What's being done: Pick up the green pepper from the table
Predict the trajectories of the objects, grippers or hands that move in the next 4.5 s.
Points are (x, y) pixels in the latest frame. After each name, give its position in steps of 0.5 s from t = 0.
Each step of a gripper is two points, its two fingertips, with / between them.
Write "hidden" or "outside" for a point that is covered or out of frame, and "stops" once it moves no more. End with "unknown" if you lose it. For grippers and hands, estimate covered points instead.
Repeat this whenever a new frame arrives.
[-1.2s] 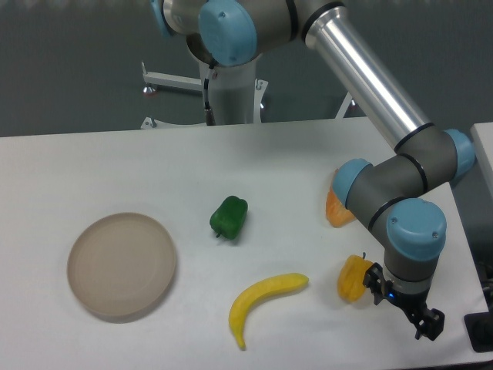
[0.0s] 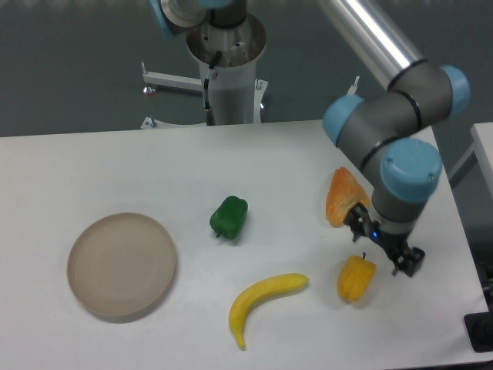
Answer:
green pepper: (229, 217) (229, 217) (229, 217) (229, 217) (229, 217) (229, 217) (229, 217) (229, 217) (231, 219) (274, 220)
gripper: (396, 268)/(359, 238) (372, 230)/(337, 204) (318, 227)/(279, 209) (275, 228)/(237, 212) (254, 222)/(218, 205) (250, 219)/(214, 202) (248, 219)/(213, 201) (249, 221)/(215, 203) (238, 217)/(229, 211) (276, 219)/(266, 213)

